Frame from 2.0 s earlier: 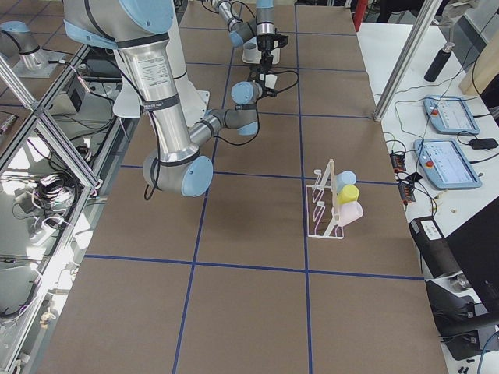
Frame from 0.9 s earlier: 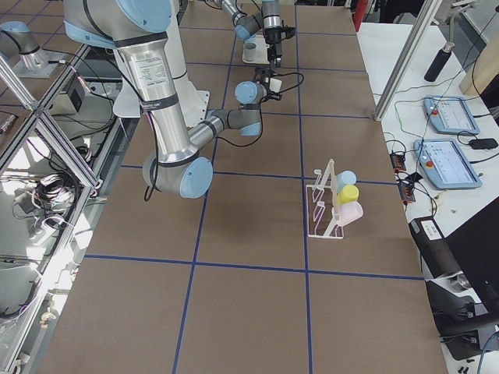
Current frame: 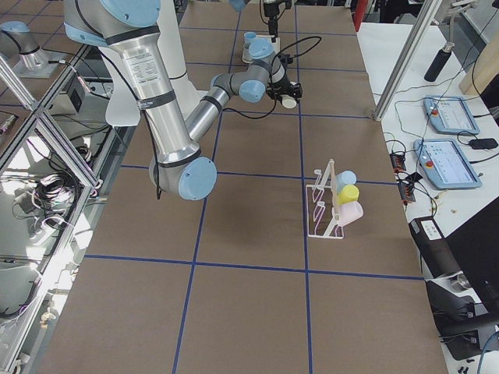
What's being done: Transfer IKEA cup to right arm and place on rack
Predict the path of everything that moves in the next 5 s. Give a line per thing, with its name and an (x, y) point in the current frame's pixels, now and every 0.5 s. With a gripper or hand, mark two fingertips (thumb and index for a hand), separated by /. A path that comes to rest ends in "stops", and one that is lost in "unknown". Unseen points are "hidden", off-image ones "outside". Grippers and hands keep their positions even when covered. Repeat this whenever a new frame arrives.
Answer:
white cup: (289, 99) (299, 111) (304, 127) (308, 140) (315, 157) (322, 173) (324, 179) (322, 181) stops
white chair: (134, 93) (115, 109) (102, 131) (96, 149) (97, 151) stops
human hand: outside outside (83, 84)/(79, 91) (82, 97)/(79, 105) (81, 83)/(81, 88) (80, 65)/(83, 68) outside outside outside outside outside
robot's left gripper: (278, 35)/(275, 40) (283, 23)/(278, 28) stops
robot's right gripper: (284, 104)/(299, 102) (295, 118)/(310, 111) (304, 133)/(319, 123) (306, 147)/(321, 137) (315, 164)/(329, 154) (322, 181)/(335, 169) (324, 187)/(338, 175) (322, 189)/(335, 177) (317, 189)/(331, 177) stops

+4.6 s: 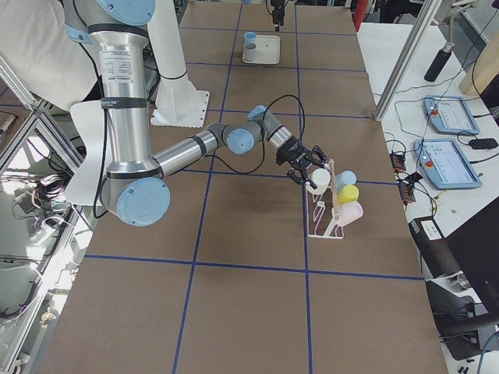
white cup: (318, 182) (318, 182) (319, 182) (319, 184) (320, 187) (318, 190) (316, 194) stops
robot's left gripper: (283, 24)/(279, 30) (283, 25)/(279, 30) (283, 25)/(279, 30) (283, 25)/(279, 30) (283, 25)/(279, 30) (283, 25)/(279, 30) (283, 25)/(279, 30) (283, 24)/(279, 30) (283, 21)/(278, 27) (279, 20)/(274, 27) (271, 22)/(266, 29)
robot's right gripper: (317, 188)/(330, 176) (318, 188)/(330, 176) (318, 189)/(331, 177) (318, 193)/(330, 181) (319, 194)/(331, 182) (319, 193)/(331, 181) (317, 191)/(331, 178) (319, 170)/(334, 153) (307, 150)/(326, 137) (293, 126)/(311, 126) (284, 109)/(297, 117)

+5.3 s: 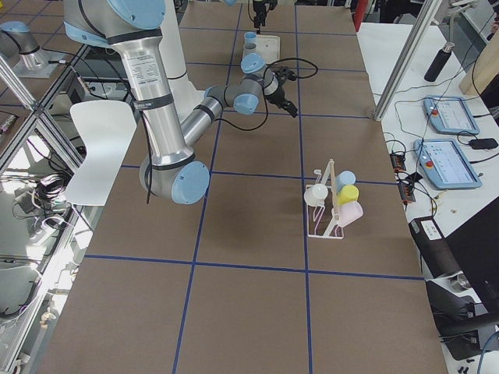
light blue cup: (250, 40) (250, 40) (250, 40) (250, 40) (251, 38) (255, 34) (259, 29) (266, 27) (274, 27) (277, 33) (273, 47)
robot's left gripper: (265, 25)/(260, 32) (259, 27)/(254, 34) (255, 29)/(252, 33) (254, 31)/(253, 33) (254, 33)/(253, 33) (254, 32)/(254, 33) (260, 24)/(260, 24) (276, 10)/(276, 10) (284, 12)/(284, 12) (276, 30)/(276, 30) (273, 50)/(273, 50)
robot's right gripper: (282, 108)/(295, 116) (280, 108)/(293, 116) (279, 108)/(292, 116) (278, 109)/(292, 117) (278, 109)/(291, 117) (277, 109)/(291, 117) (279, 101)/(292, 109) (277, 92)/(291, 101) (271, 82)/(286, 90) (263, 80)/(279, 87) (257, 79)/(274, 84)

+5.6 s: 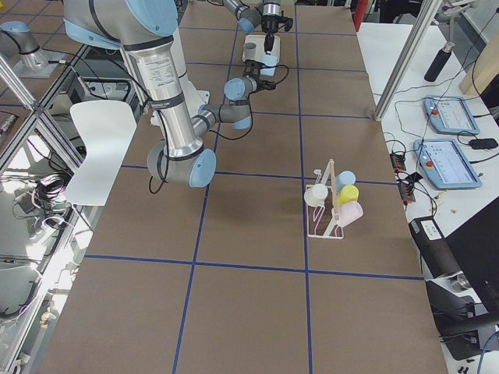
light blue cup: (268, 65) (267, 68) (265, 71) (263, 73) (263, 74) (267, 77) (280, 88) (292, 100) (301, 112) (309, 123) (318, 134)
robot's left gripper: (268, 60)/(268, 60) (264, 64)/(264, 64) (263, 66)/(263, 66) (263, 67)/(263, 67) (263, 66)/(265, 64) (269, 59)/(272, 56) (279, 50)/(279, 50) (286, 27)/(283, 30) (287, 17)/(282, 21) stops
robot's right gripper: (257, 78)/(273, 83) (257, 77)/(273, 82) (257, 77)/(272, 82) (257, 78)/(268, 81) (256, 78)/(268, 81) (261, 82)/(272, 86) (277, 100)/(289, 100) (289, 109)/(302, 104) (309, 122)/(321, 111) (323, 136)/(334, 124) (323, 139)/(333, 128)

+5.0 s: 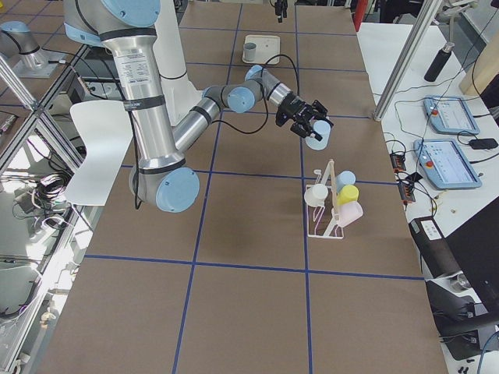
light blue cup: (318, 135) (314, 147) (315, 154) (318, 157) (319, 160) (319, 164) (320, 168) (315, 175) stops
robot's right gripper: (323, 140)/(332, 128) (317, 152)/(327, 140) (318, 160)/(328, 148) (322, 161)/(331, 150) (323, 165)/(333, 153) (325, 172)/(334, 160) (323, 174)/(332, 162) (321, 174)/(332, 160) (323, 163)/(335, 146) (318, 146)/(334, 129) (301, 128)/(319, 123)

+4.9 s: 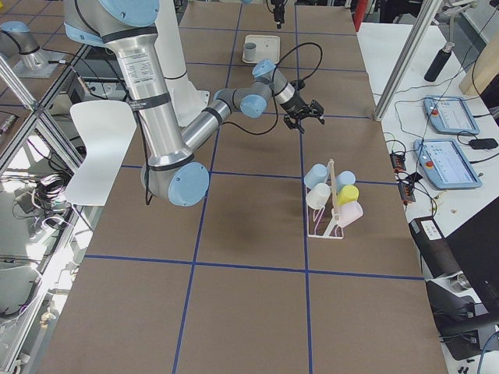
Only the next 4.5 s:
grey cup: (249, 51) (249, 51) (249, 51) (249, 51) (249, 51) (252, 49) (258, 43) (265, 37) (267, 40) (266, 47)
robot's left gripper: (284, 22)/(281, 27) (274, 30)/(269, 36) (263, 35)/(258, 41) (256, 38)/(251, 44) (253, 42)/(252, 45) (253, 44)/(253, 44) (257, 38)/(257, 38) (264, 26)/(264, 26) (272, 30)/(272, 30) (264, 45)/(264, 45)
robot's right gripper: (305, 133)/(323, 124) (293, 114)/(308, 119) (283, 109)/(297, 118) (282, 110)/(295, 119) (281, 110)/(295, 119) (281, 110)/(295, 119) (278, 108)/(292, 116) (272, 97)/(287, 105) (264, 90)/(279, 98) (257, 83)/(273, 90)

